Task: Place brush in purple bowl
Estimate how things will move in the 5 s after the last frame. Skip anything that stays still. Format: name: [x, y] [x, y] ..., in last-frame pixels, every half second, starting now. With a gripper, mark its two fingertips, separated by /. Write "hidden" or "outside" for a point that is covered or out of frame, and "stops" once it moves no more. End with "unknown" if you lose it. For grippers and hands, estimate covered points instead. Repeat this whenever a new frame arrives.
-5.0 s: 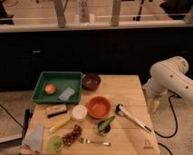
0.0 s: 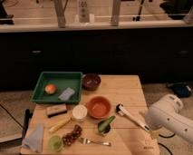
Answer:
robot's right gripper: [154, 138]/[141, 115] [153, 136]/[140, 114] [152, 135]/[139, 113] [151, 133]/[138, 113] [151, 132]/[137, 113] [151, 131]/[136, 112] [150, 130]/[135, 113] [150, 129]/[134, 113] [150, 129]/[133, 114] stops

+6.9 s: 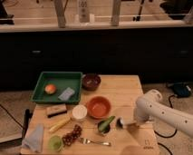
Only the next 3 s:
white dish brush: [133, 122] [133, 118] [133, 113] [133, 108] [133, 104] [134, 99] [134, 95]
robot's right gripper: [137, 124]/[136, 123] [139, 120]/[138, 119] [139, 115]/[139, 114] [140, 110]/[140, 109] [141, 103]/[140, 101] [138, 97]/[138, 95] [136, 96]/[135, 95]

